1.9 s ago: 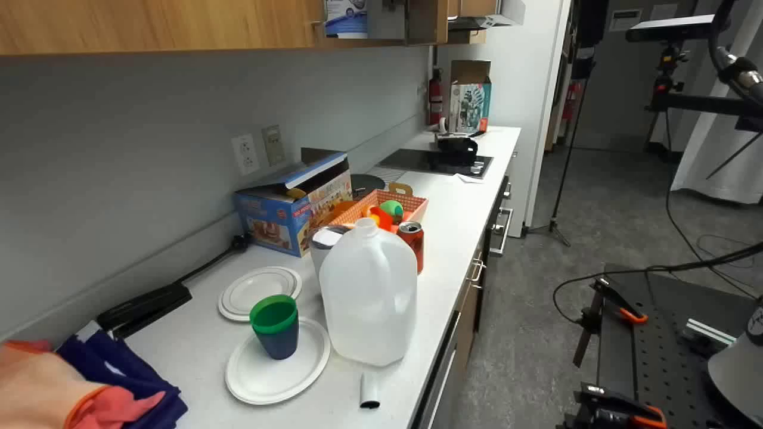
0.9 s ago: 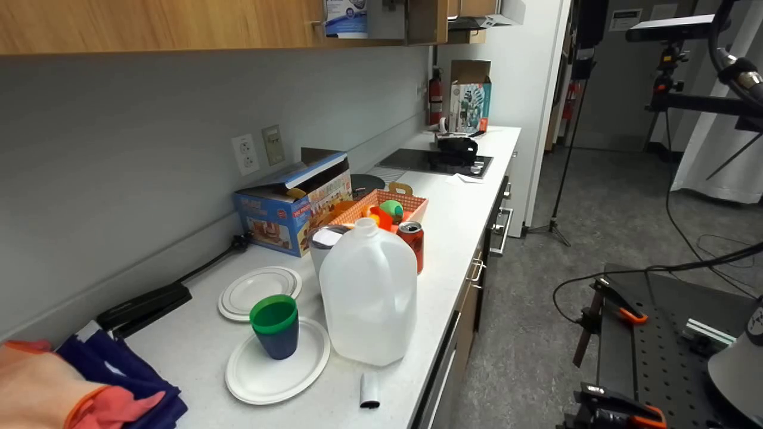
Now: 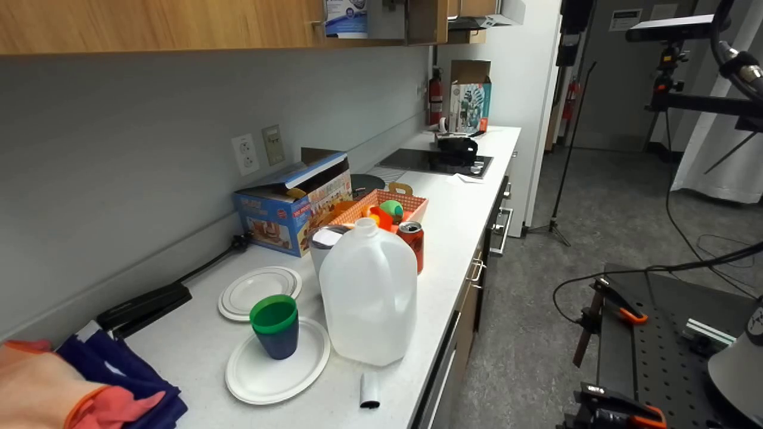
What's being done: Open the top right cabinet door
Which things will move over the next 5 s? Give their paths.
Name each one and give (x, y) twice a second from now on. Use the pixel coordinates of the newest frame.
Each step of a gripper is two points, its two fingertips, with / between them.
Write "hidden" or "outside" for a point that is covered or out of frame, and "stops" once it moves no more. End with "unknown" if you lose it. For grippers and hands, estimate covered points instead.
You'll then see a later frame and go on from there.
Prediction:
wooden cabinet door: (428, 21) (428, 21) (428, 21) (428, 21) (428, 21) (428, 21) (428, 21) (428, 21) (431, 21) (443, 21) (462, 20)
robot gripper: (561, 66)/(569, 66) (521, 8)/(529, 10) outside outside outside outside outside outside outside outside outside

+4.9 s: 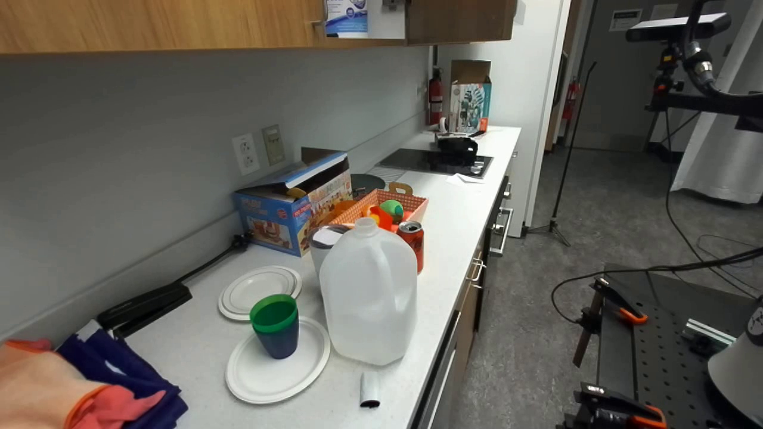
wooden cabinet door: (460, 20) (476, 20) (482, 20) (487, 20) stops

